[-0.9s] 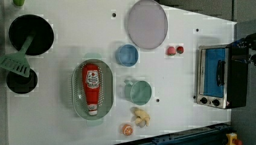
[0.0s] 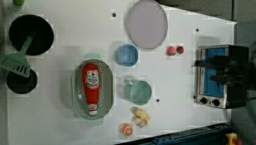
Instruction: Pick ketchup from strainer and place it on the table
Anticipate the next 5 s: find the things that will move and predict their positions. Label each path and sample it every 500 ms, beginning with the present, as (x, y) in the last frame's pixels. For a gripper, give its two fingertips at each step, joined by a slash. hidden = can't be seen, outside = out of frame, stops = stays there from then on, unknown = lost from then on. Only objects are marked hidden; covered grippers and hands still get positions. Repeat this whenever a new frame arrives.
red ketchup bottle: (92, 87) (92, 87) (92, 87) (92, 87) (92, 87) (93, 87) (92, 84) (114, 79) (157, 60) (189, 57) (183, 65)
black robot gripper: (193, 64)/(210, 79) (155, 77)/(168, 86) (116, 90)/(126, 94) (91, 98)/(101, 99) (84, 98)/(97, 99) (82, 97)/(96, 97) (84, 93)/(97, 93) (105, 87)/(118, 88) (146, 66)/(161, 68) (181, 58)/(193, 68) (176, 65)/(188, 76)

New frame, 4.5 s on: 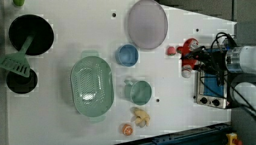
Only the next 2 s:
red ketchup bottle: (190, 56) (183, 64) (176, 72) (172, 77) (172, 77)
black robot gripper: (181, 58)/(194, 67) (177, 64)/(188, 75) (172, 71)/(183, 83) (191, 60)/(199, 76) (216, 43)/(223, 61)

